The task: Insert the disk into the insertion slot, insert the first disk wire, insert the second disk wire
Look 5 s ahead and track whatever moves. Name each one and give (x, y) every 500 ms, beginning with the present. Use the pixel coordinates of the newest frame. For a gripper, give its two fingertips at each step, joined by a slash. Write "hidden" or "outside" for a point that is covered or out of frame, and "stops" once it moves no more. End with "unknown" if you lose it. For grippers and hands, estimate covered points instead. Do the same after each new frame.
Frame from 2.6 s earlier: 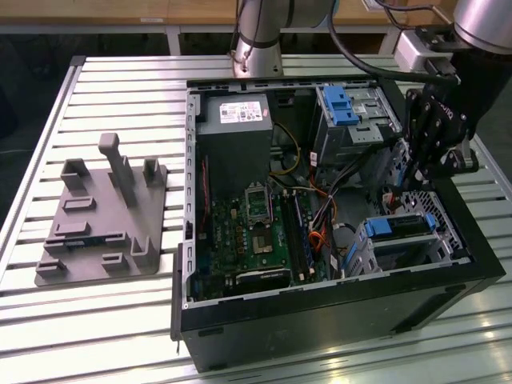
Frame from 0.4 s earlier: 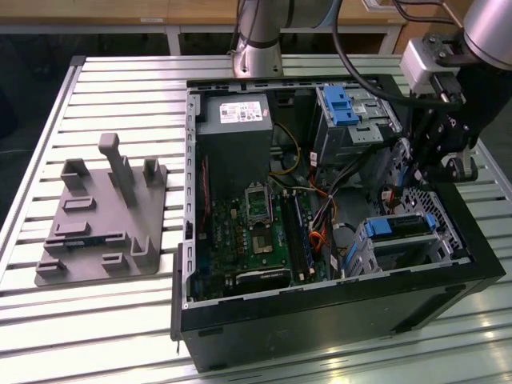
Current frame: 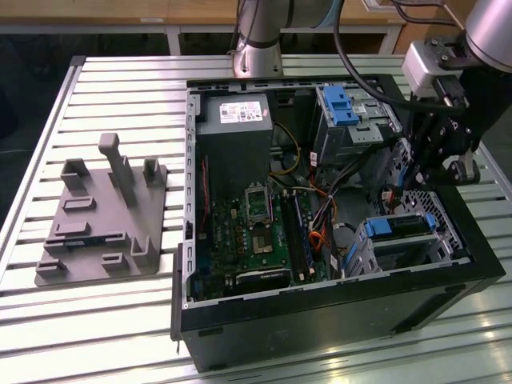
red and black power cable with connector: (394, 191) (395, 193) (395, 194) (396, 194) (399, 198) (400, 201) (402, 203) stops
gripper: (413, 165)/(416, 169) (415, 168)/(418, 172) (416, 169)/(419, 173) (418, 170)/(421, 174) (422, 175)/(425, 179) (424, 178)/(426, 182) (425, 181)/(428, 185) (425, 184)/(428, 188) stops

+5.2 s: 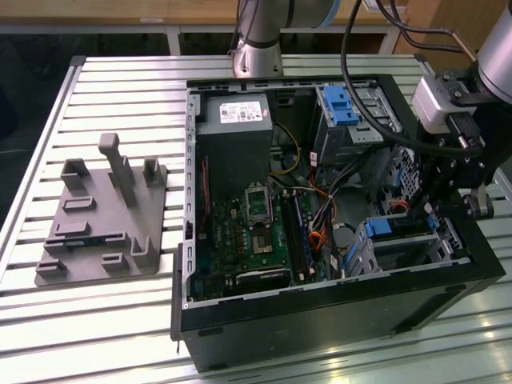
gripper: (425, 188)/(428, 192) (425, 188)/(428, 192) (425, 189)/(428, 193) (425, 190)/(428, 194) (424, 191)/(427, 195) (424, 192)/(427, 196) (424, 193)/(427, 197) (423, 191)/(428, 198) (422, 181)/(435, 199) (427, 168)/(443, 189) (432, 158)/(449, 180)

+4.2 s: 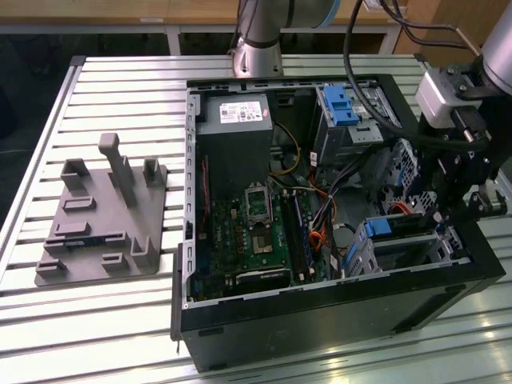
gripper: (423, 175)/(438, 196) (429, 163)/(446, 185) (432, 158)/(449, 180) (432, 158)/(449, 180) (432, 158)/(449, 180) (431, 157)/(448, 179) (426, 152)/(443, 173) (427, 155)/(445, 174) (418, 148)/(436, 165) (410, 143)/(427, 160) (413, 150)/(432, 165)

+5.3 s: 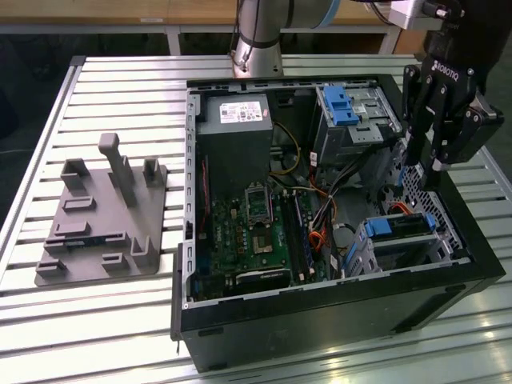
gripper: (415, 153)/(434, 168) (413, 156)/(434, 170) (403, 161)/(423, 174) (398, 166)/(418, 178) (399, 170)/(415, 179) (397, 170)/(412, 180) (395, 170)/(411, 180) stops

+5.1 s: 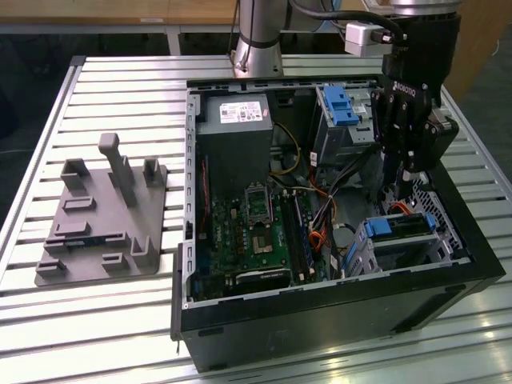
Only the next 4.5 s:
gripper: (394, 174)/(409, 182) (394, 174)/(409, 183) (396, 175)/(406, 181) (395, 176)/(405, 181) (395, 176)/(405, 181) (397, 177)/(402, 180) (397, 178)/(402, 180) (398, 178)/(403, 181) (402, 178)/(407, 180) (405, 177)/(411, 179)

